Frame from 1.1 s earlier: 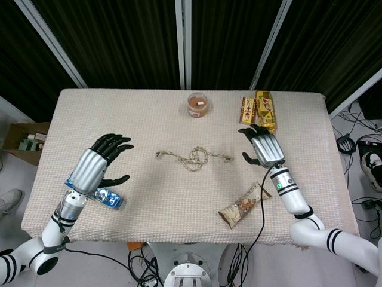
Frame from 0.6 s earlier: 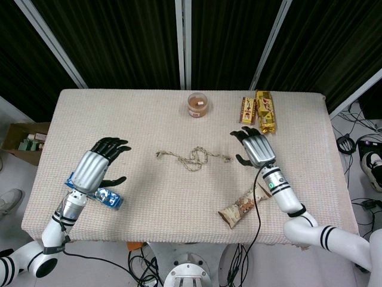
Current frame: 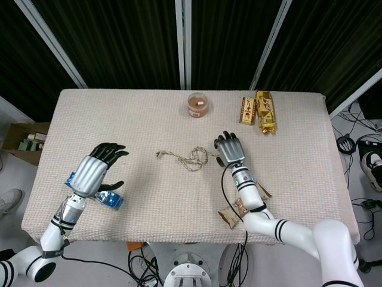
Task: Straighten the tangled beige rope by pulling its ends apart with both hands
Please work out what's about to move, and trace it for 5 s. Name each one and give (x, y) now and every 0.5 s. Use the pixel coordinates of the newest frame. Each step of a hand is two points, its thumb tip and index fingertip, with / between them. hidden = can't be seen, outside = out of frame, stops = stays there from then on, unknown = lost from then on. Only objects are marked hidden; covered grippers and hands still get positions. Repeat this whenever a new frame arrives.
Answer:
beige rope: (194, 158) (194, 158) (194, 158) (195, 157) (199, 156) (201, 154) (202, 154) (203, 153) (203, 152) (201, 148) (198, 147)
left robot hand: (123, 182)/(128, 153) (121, 183)/(126, 154) (122, 182)/(127, 154) (132, 178)/(137, 152) (153, 170)/(157, 150) (166, 162)/(169, 148) (170, 156)/(171, 150) (171, 154)/(171, 150) (167, 152)/(168, 149) (146, 147)/(147, 144) (112, 147)/(113, 144)
right robot hand: (217, 157)/(215, 146) (213, 156)/(212, 150) (213, 154)/(212, 150) (219, 150)/(219, 147) (232, 146)/(232, 142) (239, 141)/(239, 138) (241, 140)/(241, 137) (241, 140)/(242, 137) (244, 139)/(245, 136) (260, 139)/(261, 135) (287, 141)/(288, 138)

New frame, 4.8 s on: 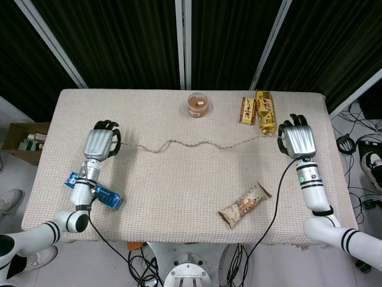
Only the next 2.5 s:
beige rope: (196, 144) (200, 151) (198, 155) stops
left robot hand: (119, 143)/(120, 141) (105, 152)/(105, 149) (103, 156)/(102, 150) (100, 156)/(98, 138) (80, 169)/(75, 142) (53, 188)/(45, 158)
right robot hand: (278, 139)/(279, 135) (295, 146)/(296, 142) (293, 153)/(295, 146) (298, 158)/(299, 134) (315, 173)/(320, 138) (338, 191)/(347, 155)

